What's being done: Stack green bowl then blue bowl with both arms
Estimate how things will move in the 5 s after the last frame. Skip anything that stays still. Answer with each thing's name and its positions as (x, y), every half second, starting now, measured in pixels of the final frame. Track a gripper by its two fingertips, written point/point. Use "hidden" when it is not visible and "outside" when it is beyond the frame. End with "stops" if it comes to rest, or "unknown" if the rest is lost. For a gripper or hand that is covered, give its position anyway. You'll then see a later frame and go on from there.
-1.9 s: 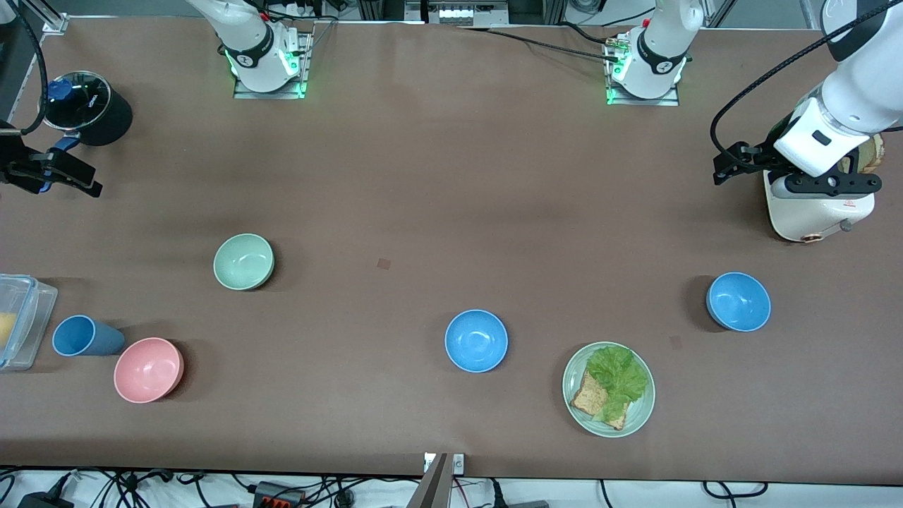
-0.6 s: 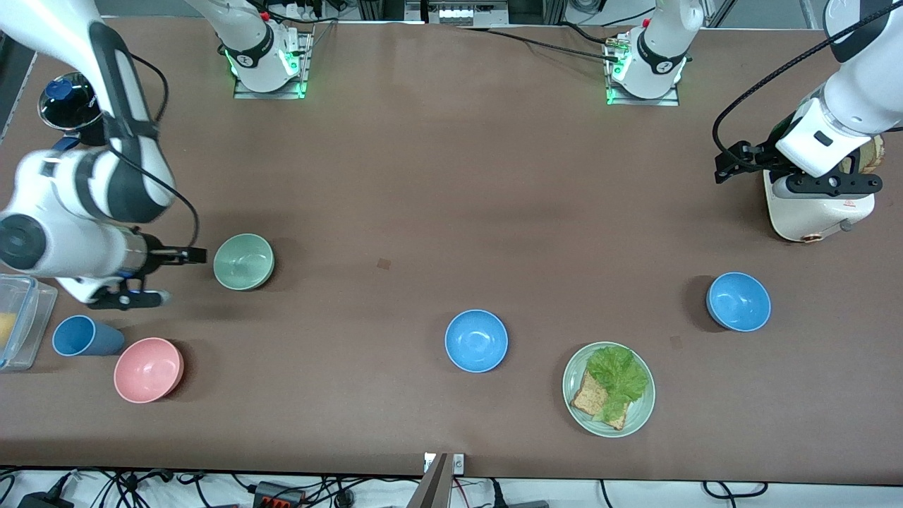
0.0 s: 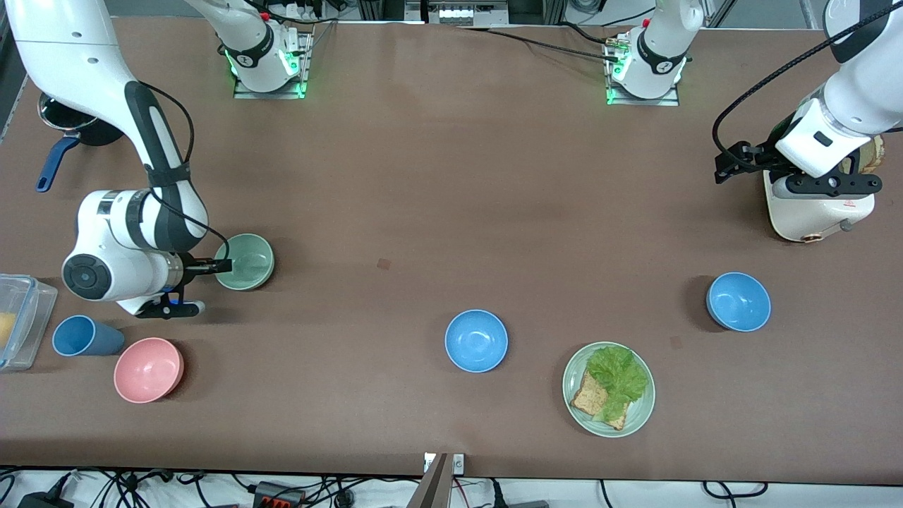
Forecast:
green bowl: (244, 262) (249, 262) (266, 262) (346, 243) (424, 228) (444, 225) stops
robot's left gripper: (718, 179)/(768, 180) (718, 180)/(768, 180) (718, 180)/(769, 180) (717, 179)/(767, 180) (718, 180)/(768, 180) (718, 180)/(768, 180) (722, 180)/(772, 180) (727, 181)/(778, 182) (724, 180)/(775, 182) (726, 188)/(775, 189) (753, 247)/(799, 247)
robot's right gripper: (188, 265)/(226, 264) (209, 258)/(223, 258) (226, 260)/(228, 260) (314, 252)/(316, 251) (405, 225)/(407, 225) (416, 225)/(421, 224) (378, 235)/(412, 236) (242, 250)/(286, 260) (142, 252)/(188, 264) (42, 238)/(97, 245) (24, 211)/(82, 216)

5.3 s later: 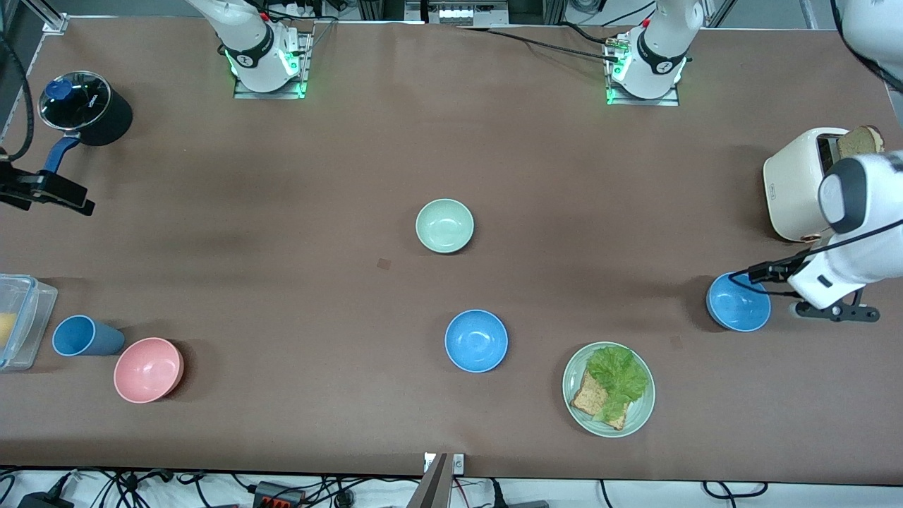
blue bowl: (738, 302) (738, 302) (738, 302) (731, 291) (701, 272) (637, 247) (528, 211) (458, 193) (445, 204) (439, 213) (441, 221)
robot's left gripper: (754, 278)/(800, 281) (754, 296)/(796, 301) (743, 290)/(775, 294) (751, 292)/(760, 293) (744, 288)/(746, 289) (672, 252)/(674, 252) (552, 208)/(554, 207) (470, 173)/(472, 173) (467, 195)/(469, 195) (461, 203)/(462, 202) (462, 210)/(464, 209)
robot's right gripper: (32, 205)/(89, 210) (49, 191)/(103, 195) stops

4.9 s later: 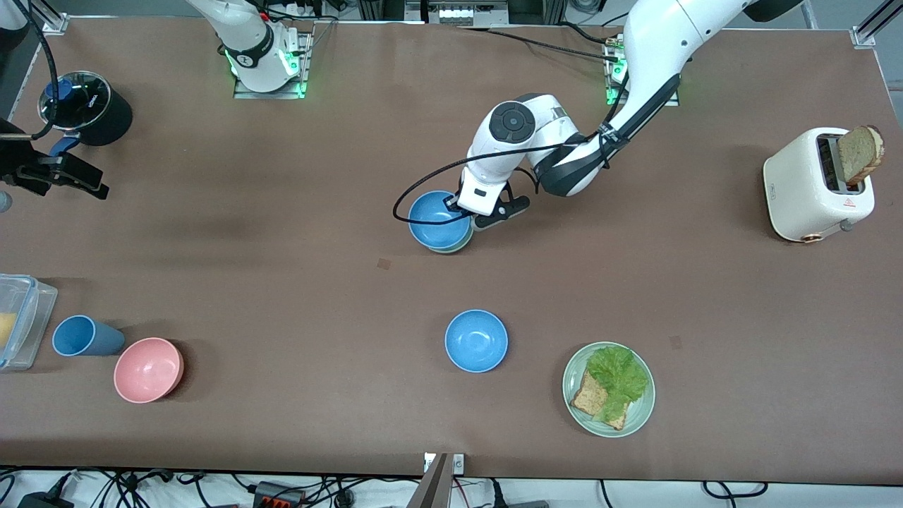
robot's left gripper: (461, 210)/(463, 209) (464, 215)/(470, 213) (470, 225)/(481, 220) (520, 238)/(533, 235) (571, 247)/(585, 248) (632, 254)/(649, 258) (712, 232)/(734, 233) (705, 195)/(753, 197) (721, 201)/(769, 198) (722, 192)/(772, 191) (722, 188)/(774, 188)

